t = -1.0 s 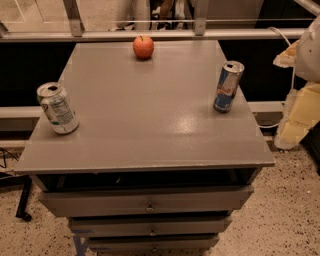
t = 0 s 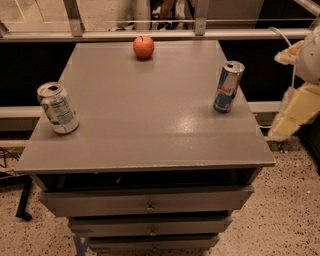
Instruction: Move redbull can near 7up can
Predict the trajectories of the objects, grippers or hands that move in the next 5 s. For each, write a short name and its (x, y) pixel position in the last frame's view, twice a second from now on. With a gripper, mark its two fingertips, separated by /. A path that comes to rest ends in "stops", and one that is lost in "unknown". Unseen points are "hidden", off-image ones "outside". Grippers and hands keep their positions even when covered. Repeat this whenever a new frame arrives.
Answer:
blue and silver Red Bull can: (229, 87) (229, 87) (229, 87) (229, 87) (225, 85) (219, 82) (211, 76) (203, 71) (196, 71) (160, 66) (137, 69)
robot gripper: (273, 137)/(275, 58) (258, 121)/(269, 56) (243, 104)/(263, 53) (231, 102)/(250, 60) (218, 95)/(233, 62) (204, 86)/(214, 62) (193, 77)/(201, 57) (185, 71)/(192, 52) (178, 72)/(186, 53) (142, 66)/(147, 50) (119, 69)/(122, 54)

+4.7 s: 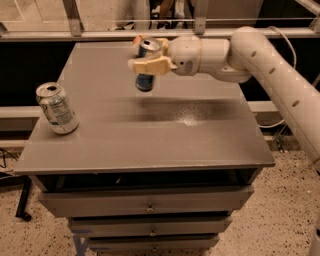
blue and silver Red Bull can: (147, 65) (132, 71) (116, 77) (104, 83) (101, 87) (97, 90) (92, 91) (88, 90) (87, 91) (86, 93) (85, 94)
robot gripper: (130, 65)/(134, 49) (114, 72)/(116, 56) (98, 79)/(99, 63) (86, 85)/(86, 69) (82, 89)/(82, 73) (79, 92)/(78, 77) (74, 93)/(73, 77) (70, 92)/(68, 76) (69, 93)/(66, 77) (69, 95)/(65, 78) (68, 99)/(63, 78)

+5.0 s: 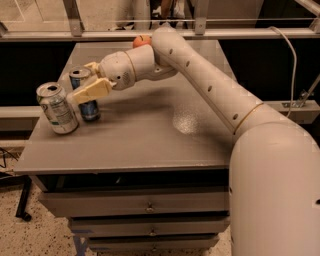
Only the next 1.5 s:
robot gripper: (68, 99)/(63, 78) (79, 102)/(72, 72) (91, 106)/(81, 67) (98, 108)/(87, 63)

